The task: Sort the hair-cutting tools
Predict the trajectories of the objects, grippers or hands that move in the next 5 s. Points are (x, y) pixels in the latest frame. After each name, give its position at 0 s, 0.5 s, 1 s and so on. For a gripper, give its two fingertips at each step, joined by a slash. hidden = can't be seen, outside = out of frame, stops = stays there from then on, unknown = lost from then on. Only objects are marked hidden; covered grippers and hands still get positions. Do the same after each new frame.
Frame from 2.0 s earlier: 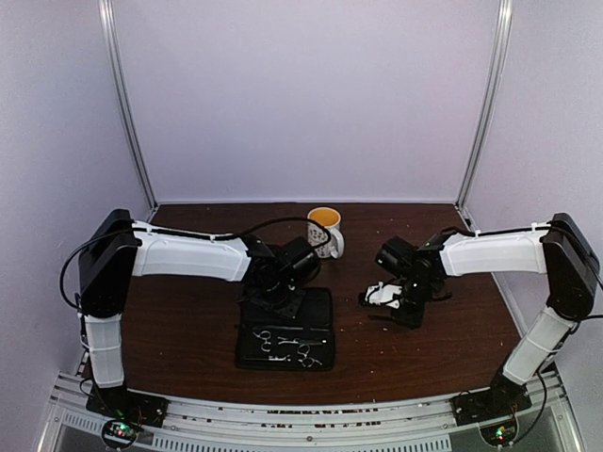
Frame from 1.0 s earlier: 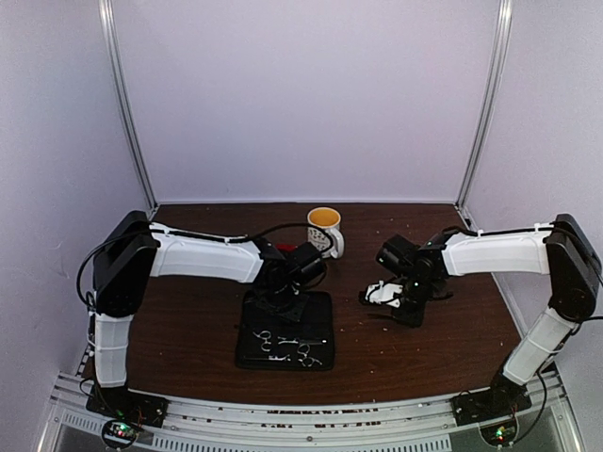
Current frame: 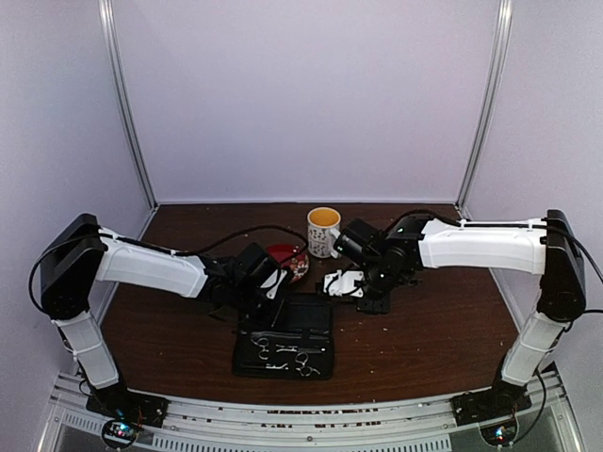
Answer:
black hair clip: (351, 305) (330, 320) (313, 327) (306, 329) (311, 330) (323, 341) (330, 349) (330, 349) (330, 349) (326, 341) (317, 323)
right gripper: (358, 306)/(362, 312) (339, 321)/(342, 327) (323, 328)/(326, 333) (315, 329)/(318, 334) (319, 329)/(321, 335) (322, 328)/(324, 337) (332, 331)/(334, 342) (337, 339)/(340, 351) (333, 350)/(334, 362) (332, 343)/(333, 350) (328, 325)/(331, 331)

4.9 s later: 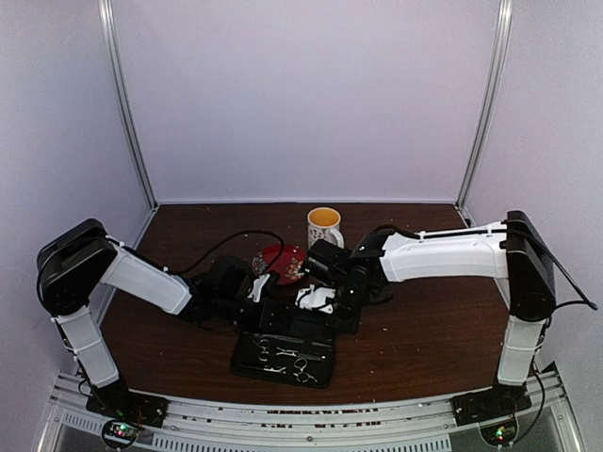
black hair clip: (318, 322) (315, 328) (311, 320) (308, 314) (307, 314) (305, 313) (302, 313) (301, 314) (301, 316) (311, 328) (311, 328)
left gripper: (265, 325)/(269, 329) (270, 322)/(273, 328) (271, 322)/(274, 328) (271, 322)/(274, 328) (269, 322)/(272, 328) (269, 322)/(272, 328) (269, 321)/(271, 327) (269, 321)/(271, 327) (269, 321)/(272, 326) (274, 317)/(276, 323) (275, 317)/(277, 323)
right gripper: (328, 323)/(331, 329) (328, 334)/(332, 340) (325, 323)/(329, 328) (322, 315)/(326, 319) (320, 315)/(325, 319) (317, 314)/(322, 318) (312, 314)/(317, 317) (308, 312)/(314, 315) (306, 309)/(312, 313) (320, 303)/(331, 309) (320, 325)/(328, 333)

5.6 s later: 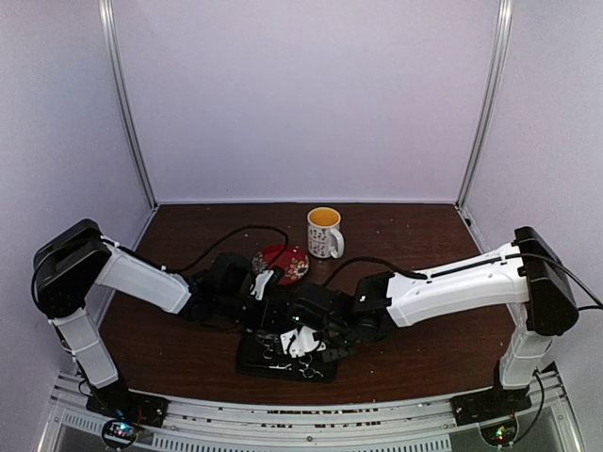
black hair clip: (311, 329) (311, 329) (311, 329) (311, 328) (312, 325) (313, 323) (312, 324) (310, 326) (308, 327) (304, 325) (302, 321)
right gripper: (319, 350)/(325, 361) (321, 354)/(327, 363) (325, 351)/(331, 359) (327, 335)/(331, 343) (328, 321)/(332, 330) (327, 320)/(331, 328) (320, 327)/(323, 334) (318, 332)/(320, 338) (318, 332)/(321, 338) (315, 330)/(318, 336) (314, 325)/(317, 331)

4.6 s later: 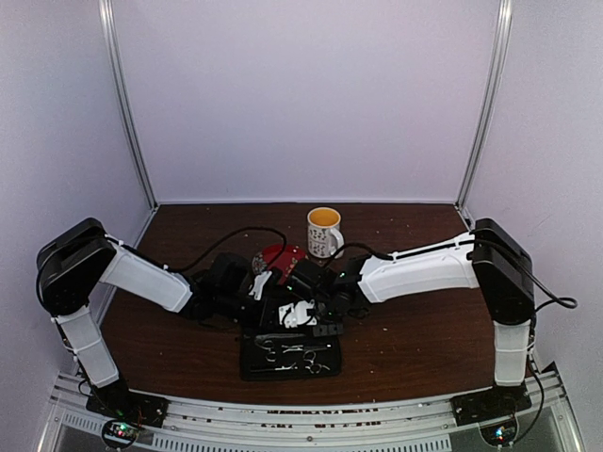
black hair clip: (302, 325) (302, 320) (303, 317) (303, 316) (298, 318) (293, 318) stops
left gripper: (273, 318)/(275, 324) (272, 319)/(274, 325) (271, 319)/(273, 325) (271, 319)/(273, 325) (268, 317)/(270, 323) (268, 316)/(269, 321) (271, 306)/(271, 312) (244, 293)/(242, 299) (241, 316)/(238, 323) (240, 314)/(237, 321) (241, 310)/(238, 317)
right gripper: (314, 330)/(317, 335) (314, 324)/(317, 329) (315, 320)/(318, 325) (315, 319)/(318, 324) (311, 322)/(313, 328) (306, 323)/(309, 329) (310, 321)/(313, 329) (331, 317)/(334, 324) (325, 323)/(328, 329) (319, 322)/(323, 329) (311, 321)/(314, 328)

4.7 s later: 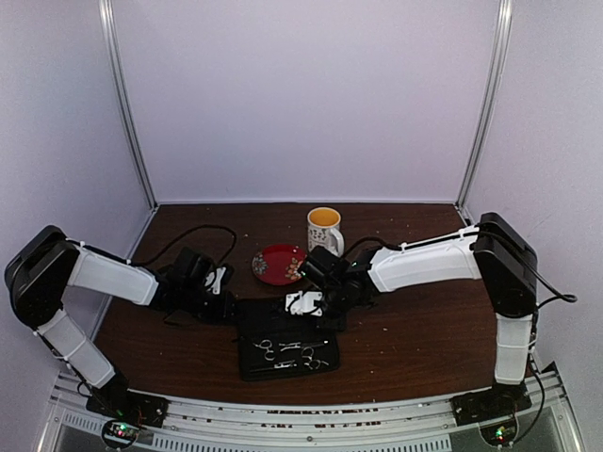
black zippered scissor case: (286, 336) (290, 335) (291, 335) (300, 332) (308, 331) (308, 337) (307, 348) stops
left gripper: (239, 313)/(236, 320) (242, 308)/(239, 315) (244, 308)/(241, 315) (253, 303)/(250, 312) (259, 304)/(255, 314) (251, 300)/(252, 310) (241, 308)/(245, 318) (249, 340)/(242, 347) (258, 335)/(251, 342) (259, 341)/(254, 347) (257, 350)/(252, 355)
right gripper: (317, 322)/(320, 329) (305, 320)/(309, 327) (303, 318)/(307, 325) (319, 286)/(329, 292) (323, 292)/(341, 296) (326, 311)/(343, 315) (335, 334)/(350, 338) (335, 352)/(349, 357) stops

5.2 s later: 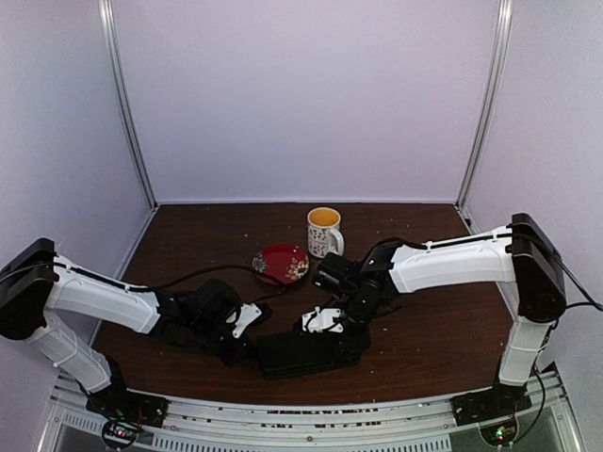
black zippered scissor case: (308, 352) (320, 347) (325, 345) (325, 345) (324, 346) (324, 346) (323, 341) (327, 329) (322, 327) stops
left gripper: (257, 349)/(252, 355) (271, 330)/(266, 336) (278, 322)/(271, 328) (270, 330)/(264, 336) (265, 343)/(259, 348) (266, 357)/(261, 363) (267, 344)/(261, 348) (268, 333)/(263, 338) (270, 335)/(265, 340) stops
right gripper: (333, 349)/(347, 354) (340, 327)/(361, 330) (339, 332)/(355, 337) (329, 346)/(341, 350) (321, 354)/(332, 359) (321, 353)/(332, 358) (337, 341)/(349, 345) (370, 341)/(379, 345) (363, 348)/(372, 352) (357, 350)/(365, 354) (362, 334)/(370, 337)

